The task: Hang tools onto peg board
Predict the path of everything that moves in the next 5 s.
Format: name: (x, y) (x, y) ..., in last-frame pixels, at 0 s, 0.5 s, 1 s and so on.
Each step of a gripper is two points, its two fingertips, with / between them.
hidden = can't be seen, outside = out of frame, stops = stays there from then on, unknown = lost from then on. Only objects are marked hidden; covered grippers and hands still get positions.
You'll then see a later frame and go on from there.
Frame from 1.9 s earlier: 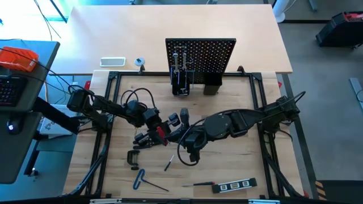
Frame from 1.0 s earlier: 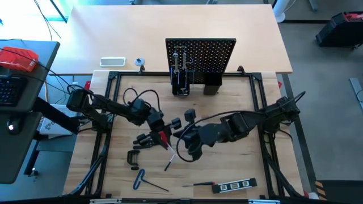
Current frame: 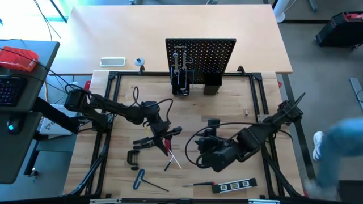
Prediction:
red T-handle hex key: (170, 150) (165, 139) (163, 132) (163, 129) (164, 128) (166, 128) stops
robot's left gripper: (171, 155)/(169, 156) (167, 143)/(166, 145) (163, 131)/(162, 133) (164, 127)/(163, 129) (164, 127)/(163, 129) (165, 128)/(164, 130) (166, 129)/(165, 130) (166, 129)/(165, 131) (165, 130)/(164, 131) stops
robot's right gripper: (196, 141)/(196, 135) (203, 141)/(205, 135) (195, 143)/(196, 138) (180, 139)/(181, 134) (171, 134)/(172, 130) (169, 131)/(169, 129) (169, 131)/(170, 129) (169, 135)/(169, 133) (168, 134)/(168, 134) (167, 134)/(167, 133) (167, 131)/(167, 131)

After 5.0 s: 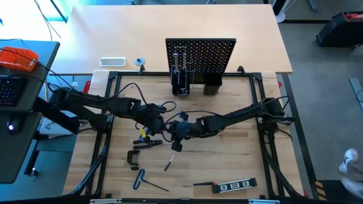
red T-handle hex key: (169, 127) (170, 126) (173, 123) (176, 123) (178, 124) (178, 124) (178, 124) (179, 122) (177, 117) (165, 88) (170, 92)
robot's left gripper: (166, 128)/(163, 133) (163, 118)/(160, 126) (163, 113)/(160, 123) (171, 117)/(167, 127) (178, 118)/(175, 127) (178, 121)/(176, 126) (177, 123)/(176, 126) (179, 125)/(178, 127) (179, 114)/(178, 116) (164, 83)/(165, 85) (175, 78)/(175, 80)
robot's right gripper: (167, 131)/(167, 131) (169, 127)/(169, 127) (173, 123)/(173, 123) (176, 122)/(176, 122) (176, 123)/(176, 123) (176, 123)/(176, 123) (176, 123)/(176, 123) (181, 122)/(183, 117) (204, 130)/(208, 123) (221, 139)/(225, 132) (221, 141)/(225, 135)

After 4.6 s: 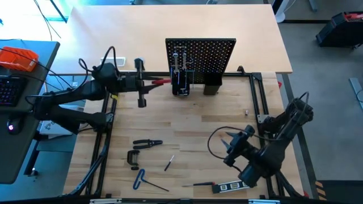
red T-handle hex key: (162, 83) (172, 94) (182, 105) (184, 108) (184, 109) (184, 111) (186, 104) (192, 100) stops
robot's left gripper: (164, 80)/(164, 82) (179, 80)/(179, 82) (187, 103)/(186, 105) (187, 110)/(186, 112) (186, 111)/(185, 113) (186, 110)/(185, 112) (187, 103)/(186, 105) (194, 99)/(194, 101) stops
robot's right gripper: (222, 139)/(226, 133) (220, 141)/(224, 135) (220, 129)/(225, 123) (222, 114)/(226, 108) (222, 106)/(224, 99) (215, 97)/(216, 90) (212, 96)/(212, 90) (202, 106)/(202, 99) (200, 106)/(201, 99) (197, 104)/(198, 99) (197, 103)/(198, 99)

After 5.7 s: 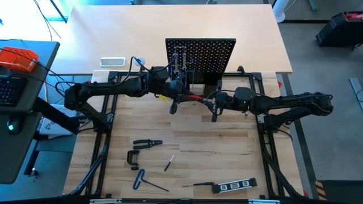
red T-handle hex key: (194, 99) (196, 93) (199, 67) (193, 53) (193, 55) (196, 57) (193, 59) stops
robot's left gripper: (196, 98)/(196, 100) (194, 90)/(194, 97) (174, 84)/(174, 94) (170, 100)/(169, 109) (171, 101)/(170, 110) stops
robot's right gripper: (196, 100)/(196, 98) (197, 93)/(198, 91) (201, 69)/(202, 67) (195, 54)/(196, 52) (195, 55)/(196, 54) (199, 58)/(200, 56) (195, 60)/(196, 59) (194, 61)/(194, 59) (193, 61)/(193, 60) (193, 62)/(194, 60) (191, 65)/(194, 61)

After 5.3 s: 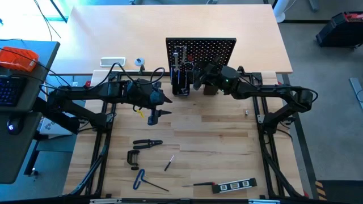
robot's left gripper: (172, 102)/(171, 112) (171, 103)/(170, 113) (170, 104)/(169, 114) (171, 104)/(170, 113) (170, 105)/(169, 115) (168, 105)/(167, 115) (168, 109)/(167, 118) (177, 118)/(176, 127) (193, 118)/(192, 127) (195, 113)/(194, 120) (188, 114)/(187, 121)
robot's right gripper: (191, 66)/(194, 62) (190, 67)/(193, 63) (191, 68)/(195, 63) (192, 70)/(196, 66) (192, 72)/(196, 67) (197, 72)/(201, 68) (215, 78)/(219, 73) (230, 89)/(234, 85) (216, 102)/(220, 98) (205, 89)/(207, 85) (196, 72)/(200, 69)

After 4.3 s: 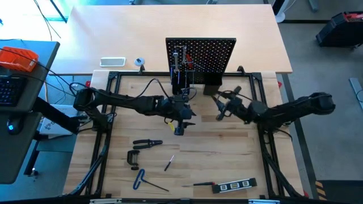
red T-handle hex key: (192, 61) (192, 61) (192, 61) (192, 61) (192, 61) (192, 60) (193, 59) (193, 58) (194, 57) (202, 63) (205, 88)
robot's left gripper: (196, 115)/(195, 123) (190, 114)/(190, 120) (183, 116)/(182, 123) (182, 118)/(180, 125) (182, 119)/(180, 125) (182, 119)/(180, 125) (182, 118)/(180, 125) (182, 120)/(180, 126) (182, 120)/(180, 126) (183, 116)/(180, 123) (189, 101)/(187, 109)
robot's right gripper: (211, 96)/(214, 91) (198, 79)/(201, 75) (194, 68)/(197, 64) (193, 65)/(196, 62) (193, 63)/(194, 62) (195, 61)/(195, 61) (197, 59)/(197, 59) (194, 58)/(194, 58) (196, 58)/(196, 58) (205, 64)/(205, 64) (210, 92)/(210, 92)

